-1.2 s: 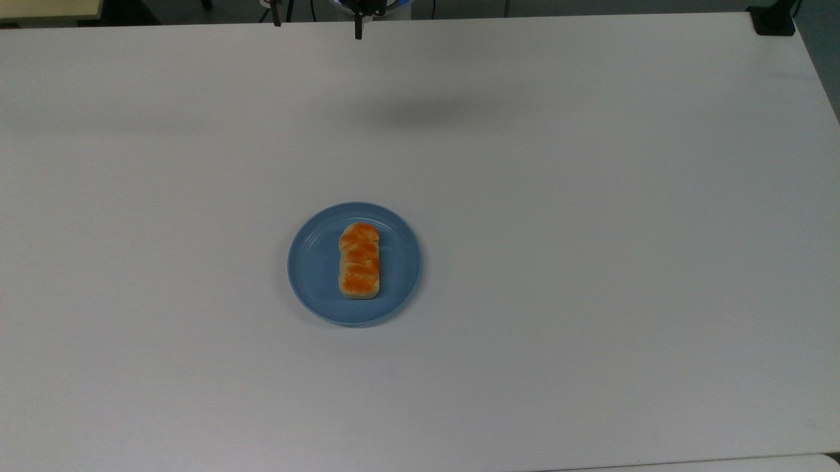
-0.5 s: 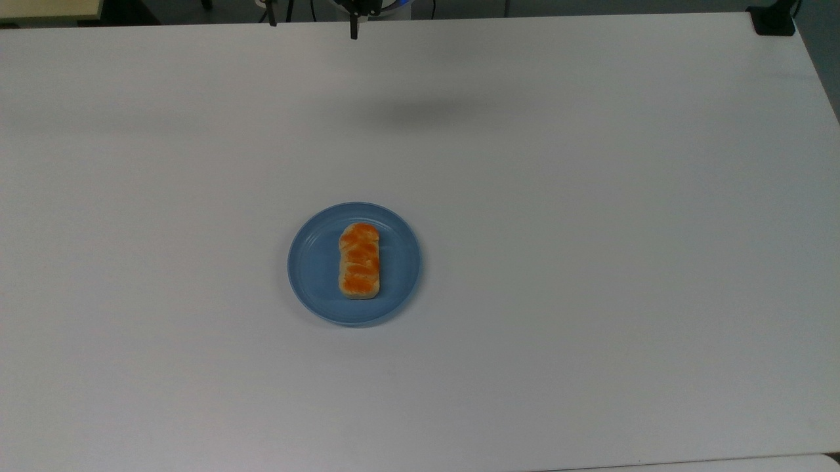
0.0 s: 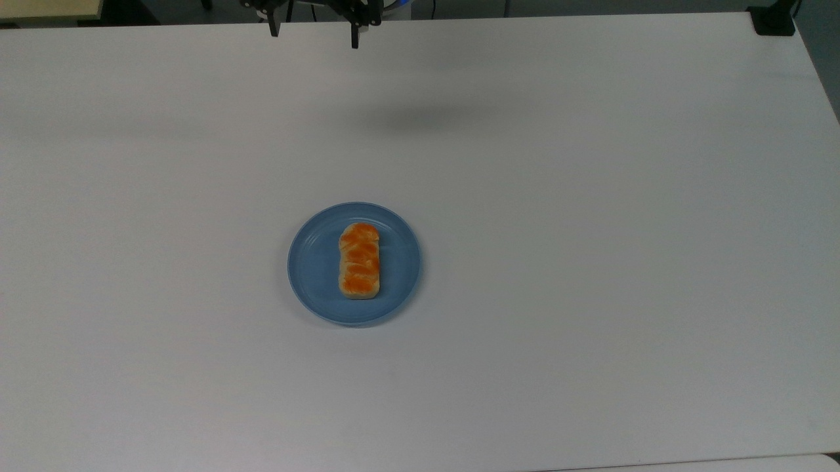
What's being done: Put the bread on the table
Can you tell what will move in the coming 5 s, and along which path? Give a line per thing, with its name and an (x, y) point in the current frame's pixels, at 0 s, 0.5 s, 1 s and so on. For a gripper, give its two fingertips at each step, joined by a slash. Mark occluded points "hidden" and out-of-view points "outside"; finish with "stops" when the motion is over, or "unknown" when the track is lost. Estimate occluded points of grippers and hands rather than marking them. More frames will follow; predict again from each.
golden bread roll: (360, 261) (360, 261) (360, 261) (360, 261) (359, 261) (351, 260) (306, 253) (239, 259) (197, 264) stops
gripper: (279, 32)/(351, 42) (286, 128)/(355, 136) (312, 216)/(374, 220) (332, 244)/(391, 249) (328, 252)/(382, 256) (342, 266)/(370, 267) (292, 253)/(322, 255) (194, 249)/(226, 250) (168, 269)/(220, 269) (182, 248)/(247, 252) (271, 155)/(341, 164)

